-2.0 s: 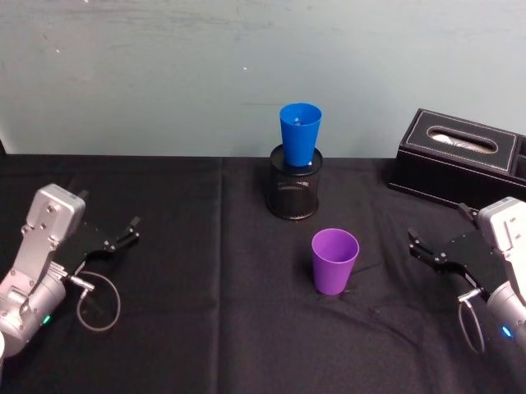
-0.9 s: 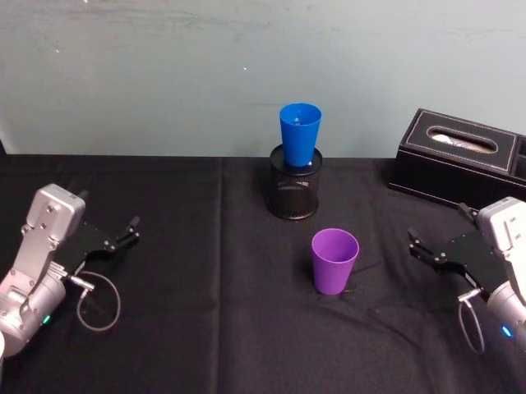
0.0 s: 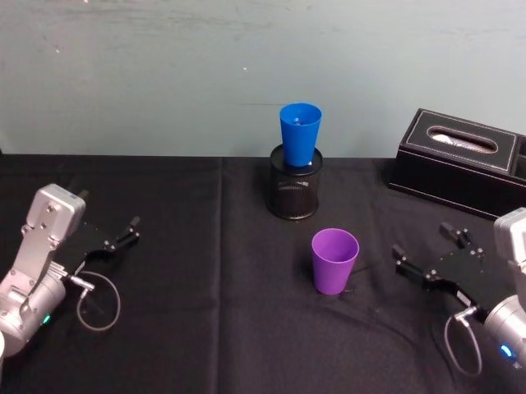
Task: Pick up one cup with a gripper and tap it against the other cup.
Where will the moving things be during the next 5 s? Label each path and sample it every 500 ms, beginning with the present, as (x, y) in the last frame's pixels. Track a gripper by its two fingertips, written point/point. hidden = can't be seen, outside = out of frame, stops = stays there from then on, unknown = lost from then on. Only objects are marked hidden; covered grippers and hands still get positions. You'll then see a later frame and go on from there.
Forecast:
robot's right gripper: (396, 253)/(440, 230) (371, 273)/(413, 247) (344, 279)/(384, 250) (322, 281)/(360, 250) (317, 277)/(354, 247) (313, 266)/(349, 237) (312, 266)/(348, 237) (316, 262)/(343, 239) stops

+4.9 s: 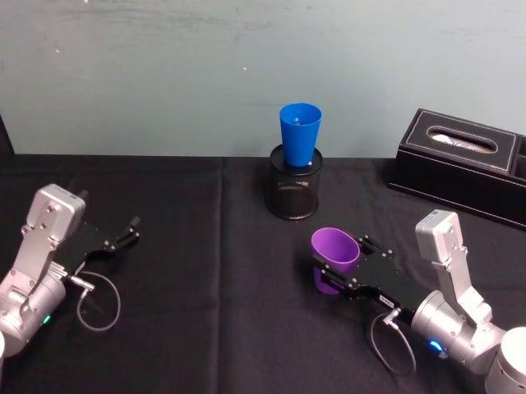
purple plastic cup: (334, 259) (333, 256) (334, 246) (343, 214) (349, 191) (350, 195) (349, 193) (345, 182) (340, 172) (337, 162) (333, 153)
robot's right gripper: (317, 261)/(343, 240) (317, 261)/(343, 240) (315, 250)/(342, 229) (325, 213)/(354, 192) (329, 189)/(361, 172) (330, 194)/(363, 176) (330, 193)/(363, 176) (327, 189)/(360, 172) (323, 170)/(355, 154) (317, 153)/(348, 137) (315, 145)/(345, 130)

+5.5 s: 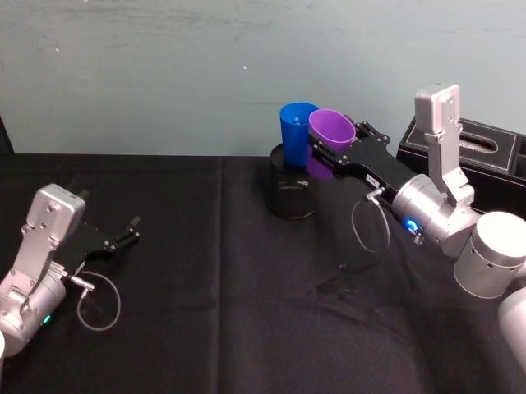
purple plastic cup: (330, 143) (327, 135) (324, 133) (323, 135) (333, 145) (345, 158) (345, 158) (345, 158) (347, 170) (348, 182) (350, 195)
robot's right gripper: (311, 138)/(340, 124) (310, 130)/(339, 117) (305, 127)/(333, 113) (305, 131)/(334, 116) (314, 143)/(344, 127) (328, 155)/(358, 138) (327, 154)/(357, 138) (327, 154)/(357, 138) (327, 154)/(357, 137) (328, 169)/(358, 154) (333, 192)/(362, 177)

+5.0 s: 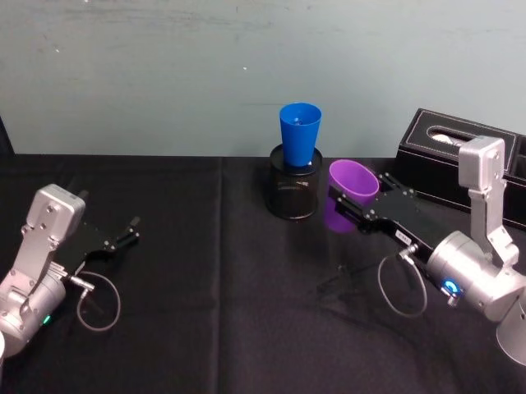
purple plastic cup: (350, 195) (353, 217) (348, 233) (342, 246) (339, 252) (338, 254) stops
robot's right gripper: (333, 192)/(362, 177) (336, 217)/(365, 200) (330, 232)/(358, 214) (325, 243)/(352, 226) (322, 249)/(349, 232) (321, 251)/(347, 234) (321, 251)/(347, 233) (318, 254)/(351, 231) (317, 255)/(353, 230) (317, 255)/(353, 230) (318, 248)/(355, 223)

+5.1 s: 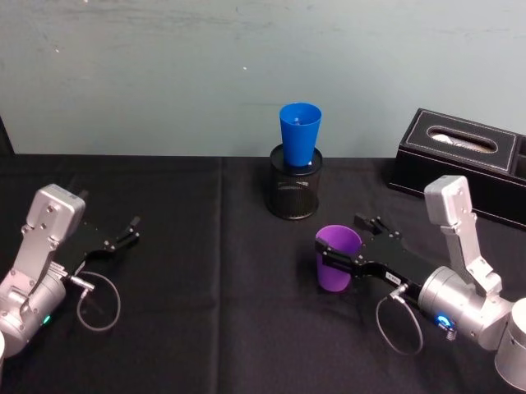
robot's right gripper: (318, 246)/(355, 221) (319, 234)/(357, 210) (319, 233)/(357, 208) (319, 233)/(357, 208) (323, 226)/(362, 203) (334, 214)/(375, 195) (349, 205)/(392, 191) (359, 209)/(404, 198) (364, 216)/(409, 205) stops

